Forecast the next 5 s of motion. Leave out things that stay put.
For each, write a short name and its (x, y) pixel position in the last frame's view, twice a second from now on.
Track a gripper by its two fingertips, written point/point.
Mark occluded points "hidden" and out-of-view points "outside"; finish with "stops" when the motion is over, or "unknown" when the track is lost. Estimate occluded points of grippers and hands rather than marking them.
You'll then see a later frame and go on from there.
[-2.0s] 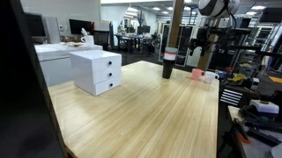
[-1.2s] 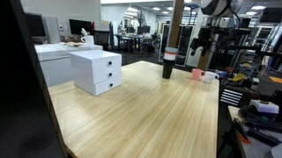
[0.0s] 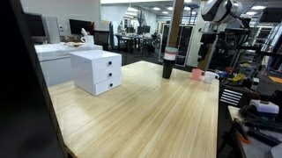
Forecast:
pink plastic cup: (197, 74) (197, 74) (197, 74) (196, 75) (197, 72) (197, 62) (191, 47) (185, 42) (180, 40) (176, 40) (174, 43)
gripper: (202, 60)/(199, 62) (199, 67)/(196, 70) (196, 72)/(194, 75) (195, 75)/(194, 76) (196, 73)/(196, 73) (196, 62)/(195, 62) (191, 47)/(190, 47) (184, 42)/(184, 42) (179, 40)/(179, 40) (176, 40)/(176, 40) (173, 42)/(173, 42)

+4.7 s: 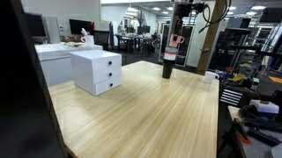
pink plastic cup: (175, 41) (173, 43) (171, 47) stops
gripper: (175, 41)/(175, 41) (173, 43)/(173, 43) (171, 46)/(171, 47) (171, 47)/(170, 48) (172, 40)/(171, 42) (183, 34)/(179, 34) (194, 41)/(187, 40) (197, 52)/(189, 51) (201, 58)/(193, 59) (205, 64)/(197, 65) (211, 66)/(202, 67)

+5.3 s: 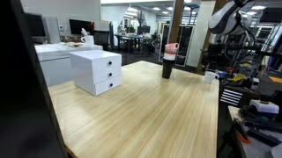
white plastic cup: (210, 77) (210, 77) (211, 78) (209, 75) (204, 66) (194, 48) (183, 36) (172, 36) (166, 37) (166, 35) (170, 38)
gripper: (213, 70)/(204, 71) (212, 75)/(205, 76) (209, 76)/(207, 77) (208, 75)/(207, 76) (202, 65)/(202, 66) (192, 45)/(192, 46) (182, 33)/(182, 33) (170, 33)/(170, 33) (164, 36)/(164, 36) (164, 33)/(164, 33) (168, 33)/(168, 34)

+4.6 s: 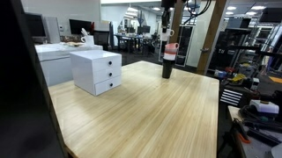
white plastic cup: (166, 35) (171, 39) (172, 42) (172, 44) stops
gripper: (165, 32)/(164, 33) (169, 35)/(169, 35) (172, 41)/(172, 41) (173, 40)/(172, 41) (175, 37)/(172, 39) (184, 23)/(179, 22) (193, 28)/(184, 27) (193, 43)/(183, 42) (184, 49)/(176, 49) (186, 52)/(183, 53) (184, 52)/(187, 53)

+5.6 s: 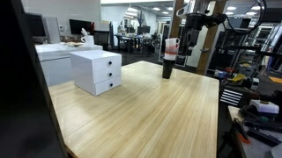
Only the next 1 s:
gripper: (184, 55)/(188, 56) (176, 56)/(176, 59) (174, 58)/(173, 62)

